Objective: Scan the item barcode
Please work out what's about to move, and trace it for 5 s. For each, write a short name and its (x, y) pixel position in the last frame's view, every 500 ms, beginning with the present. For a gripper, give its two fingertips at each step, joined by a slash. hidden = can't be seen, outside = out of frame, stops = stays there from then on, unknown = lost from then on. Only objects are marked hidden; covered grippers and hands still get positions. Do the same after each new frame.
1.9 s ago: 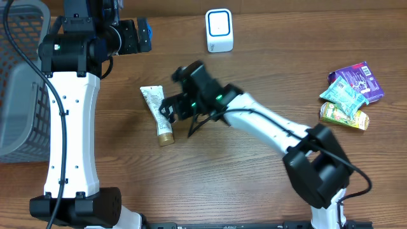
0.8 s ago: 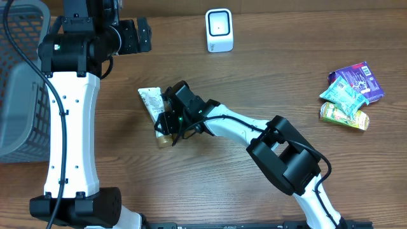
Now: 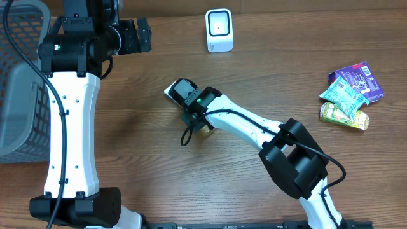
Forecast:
white tube with gold cap: (189, 109) (203, 98) (203, 98) (209, 107) (226, 105) (226, 105) (226, 105) (225, 106) (209, 101) (221, 101) (230, 100)
robot's right gripper: (199, 118)/(205, 113) (213, 104)/(229, 95) (175, 67)/(193, 68) (177, 103)/(193, 107) (216, 125)/(231, 125) (237, 87)/(260, 82) (231, 100)/(246, 97) (219, 113)/(230, 111) (215, 107)/(215, 107) (229, 110)/(229, 110) (234, 103)/(249, 103)

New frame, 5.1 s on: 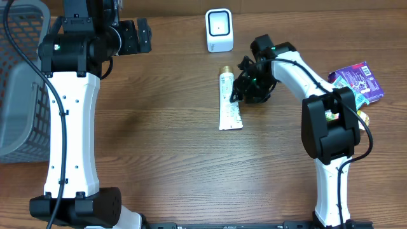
white tube with gold cap: (229, 99) (223, 97) (220, 95) (237, 94) (234, 73) (231, 69) hidden hidden (232, 13) (234, 19) (237, 23)
robot's right gripper: (230, 102)/(244, 103) (218, 101)/(229, 102) (223, 101)/(225, 101) (240, 100)/(241, 100) (235, 82)/(236, 82) (234, 80)/(234, 79) (244, 61)/(245, 61) (248, 19)/(248, 19) (238, 21)/(238, 21) (241, 31)/(241, 31) (245, 31)/(245, 30)

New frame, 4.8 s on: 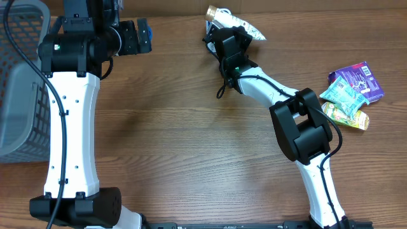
white tube with gold cap: (235, 24) (238, 22) (221, 35) (310, 76) (311, 90) (312, 93) stops
robot's right gripper: (243, 31)/(243, 31) (245, 30)/(245, 29) (229, 50)/(229, 49) (306, 78)/(306, 78) (312, 90)/(319, 92) (303, 67)/(336, 71) (307, 82)/(349, 76) (315, 70)/(360, 65) (325, 89)/(373, 78) (300, 124)/(338, 112) (291, 135)/(325, 125)

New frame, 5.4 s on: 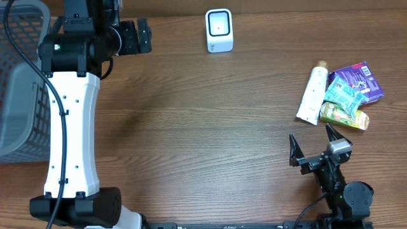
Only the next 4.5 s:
robot's left gripper: (111, 38)/(148, 33) (111, 38)/(148, 33) (114, 48)/(152, 47) (118, 85)/(157, 92) (130, 116)/(164, 126) (130, 130)/(163, 139) (125, 130)/(159, 138) stops

